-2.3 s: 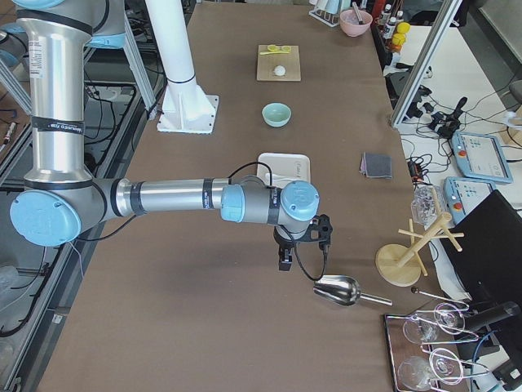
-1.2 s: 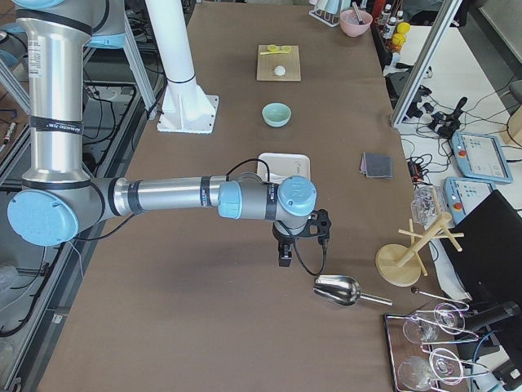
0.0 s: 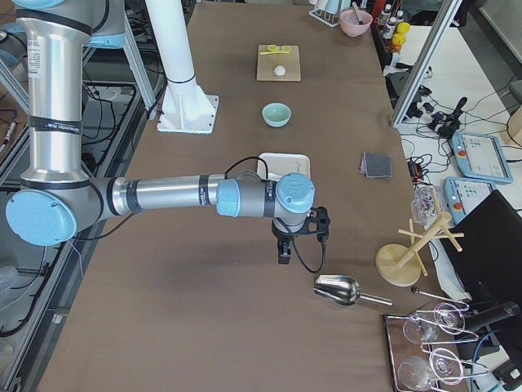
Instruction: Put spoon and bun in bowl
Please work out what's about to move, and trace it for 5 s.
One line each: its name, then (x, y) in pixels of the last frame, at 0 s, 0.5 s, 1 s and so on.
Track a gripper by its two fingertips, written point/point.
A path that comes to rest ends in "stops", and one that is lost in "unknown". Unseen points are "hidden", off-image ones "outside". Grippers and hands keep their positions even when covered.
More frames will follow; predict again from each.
robot's left gripper: outside outside outside outside/(303, 2) (308, 23)/(302, 28) (300, 47)/(293, 53) (289, 60)/(282, 66) (286, 64)/(279, 70) (283, 65)/(276, 71) (278, 72)/(274, 75) (274, 71)/(273, 71)
robot's right gripper: (282, 228)/(282, 256) (282, 226)/(282, 254) (283, 228)/(284, 256) (294, 210)/(299, 237) (298, 190)/(308, 214) (301, 171)/(307, 192) (294, 168)/(300, 188) (291, 169)/(296, 188) (287, 166)/(291, 185) stops

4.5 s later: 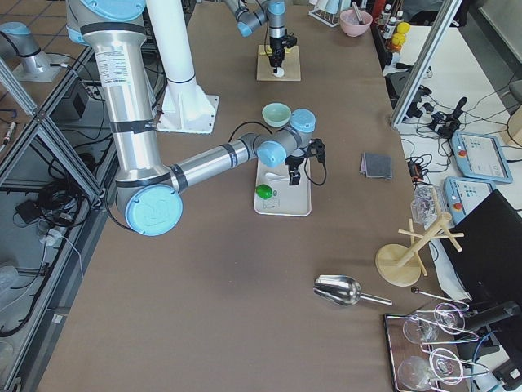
white bun: (279, 72) (281, 72) (283, 72) (285, 72) (289, 75) (292, 77) (288, 85) (281, 93) hidden hidden hidden
white spoon: (280, 177) (280, 177) (280, 177) (280, 177) (280, 177) (281, 177) (284, 171) (286, 159) (284, 146) (280, 131) (276, 116)
robot's left gripper: (278, 71)/(274, 75) (274, 71)/(273, 72) (279, 73)/(278, 74) (284, 72)/(284, 72) (288, 71)/(287, 72) (291, 76)/(290, 77) (289, 82)/(288, 83) (279, 96)/(278, 97) (280, 105)/(278, 108) (282, 102)/(278, 107) (292, 91)/(289, 96)
robot's right gripper: (287, 165)/(291, 184) (288, 163)/(292, 181) (292, 163)/(293, 181) (287, 167)/(288, 184) (284, 173)/(285, 186) (285, 178)/(285, 182) (290, 173)/(290, 176) (293, 161)/(293, 164) (289, 142)/(289, 146) (286, 121)/(286, 124) (282, 113)/(282, 115)

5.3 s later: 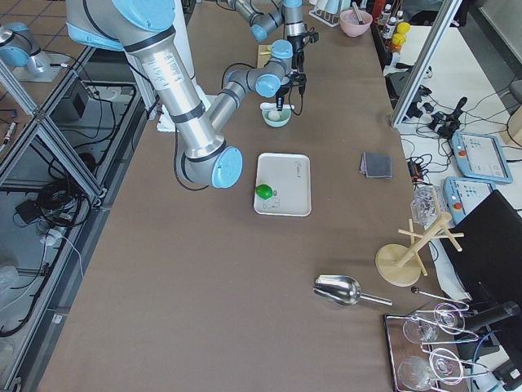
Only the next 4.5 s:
robot's left gripper: (301, 72)/(296, 76) (307, 52)/(302, 56) (308, 48)/(302, 52) (314, 31)/(308, 36) (316, 4)/(311, 10) outside outside outside outside outside
robot's right gripper: (279, 107)/(279, 110) (281, 106)/(281, 110) (288, 100)/(288, 113) (292, 110)/(294, 127) (286, 140)/(288, 159) (289, 168)/(287, 189) (294, 209)/(297, 234) (287, 230)/(290, 258) (276, 235)/(277, 264) (275, 237)/(275, 266)

